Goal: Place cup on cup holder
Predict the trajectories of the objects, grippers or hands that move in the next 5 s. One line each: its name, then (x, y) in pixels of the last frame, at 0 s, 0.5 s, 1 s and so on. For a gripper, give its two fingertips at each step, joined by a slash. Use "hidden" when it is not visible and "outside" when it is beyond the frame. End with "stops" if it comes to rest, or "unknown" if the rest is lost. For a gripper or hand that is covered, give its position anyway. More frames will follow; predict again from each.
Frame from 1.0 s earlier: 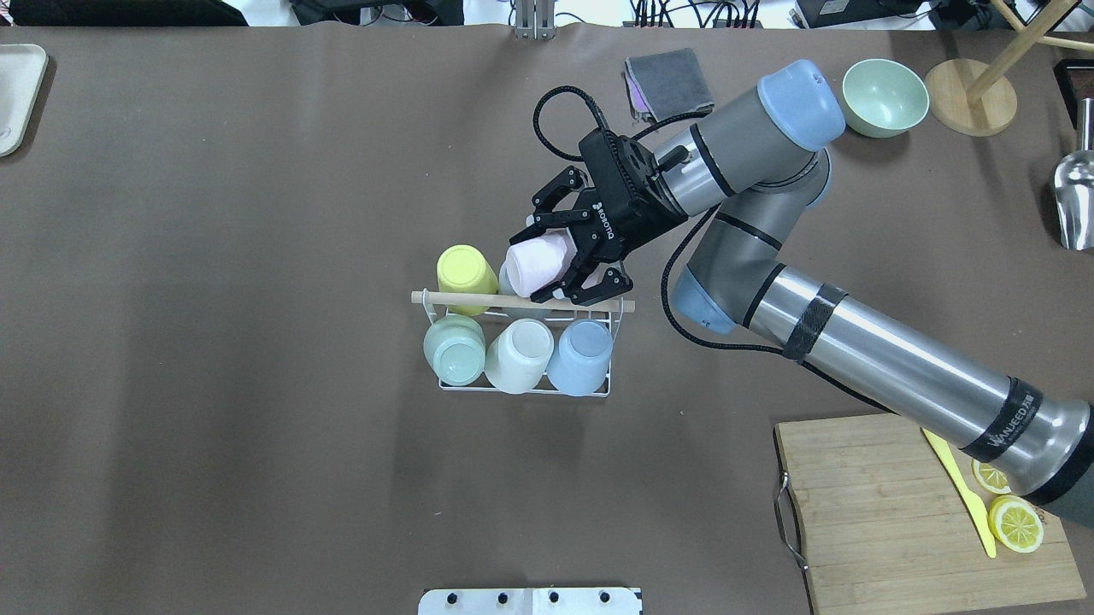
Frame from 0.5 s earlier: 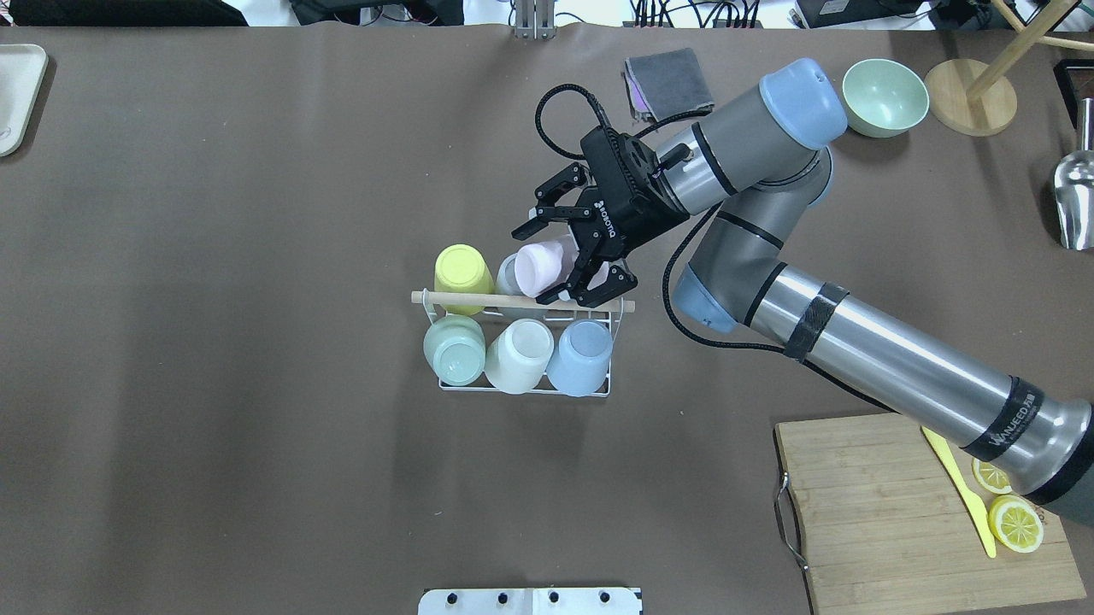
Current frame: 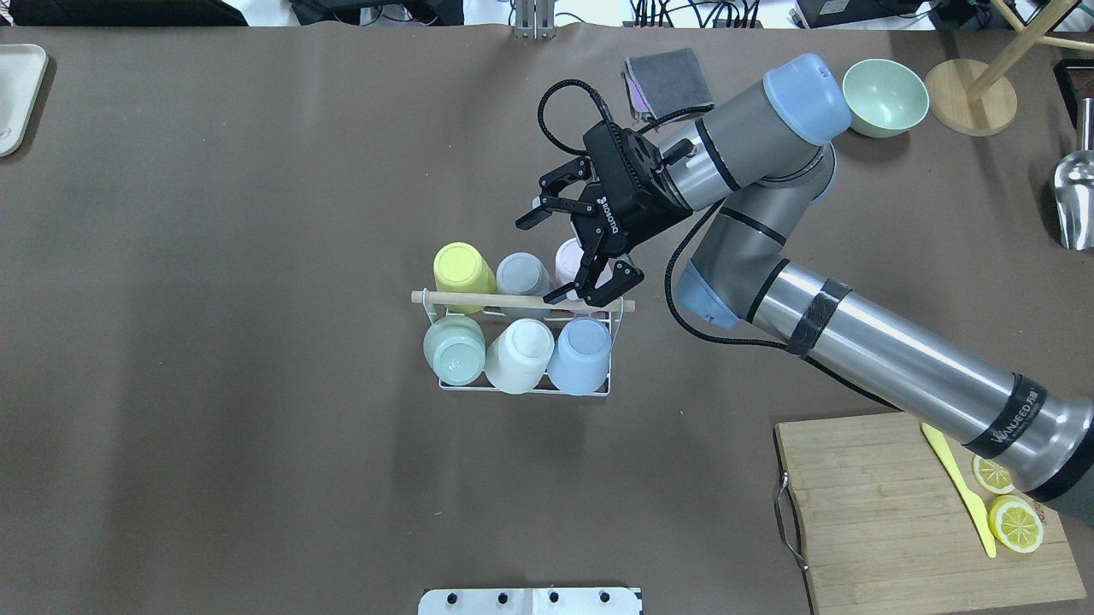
robot's right gripper: (538, 313)/(510, 243) (607, 286)/(584, 219) (706, 263)/(688, 199) (781, 250)/(770, 187) (854, 314)/(857, 255) (901, 297)/(937, 254) (956, 248)/(1016, 221) (998, 202)/(1064, 175) (1012, 197)/(1081, 174) (1020, 235)/(1085, 219) (1048, 258)/outside

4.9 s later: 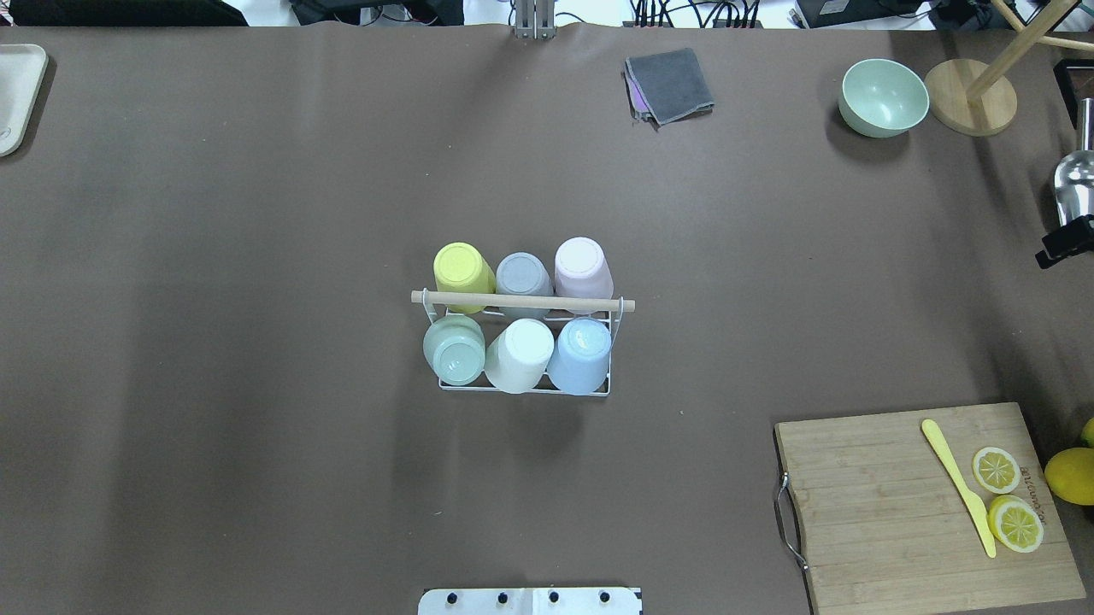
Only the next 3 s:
robot's right gripper: (1042, 257)/outside (1090, 256)/outside outside outside outside outside outside

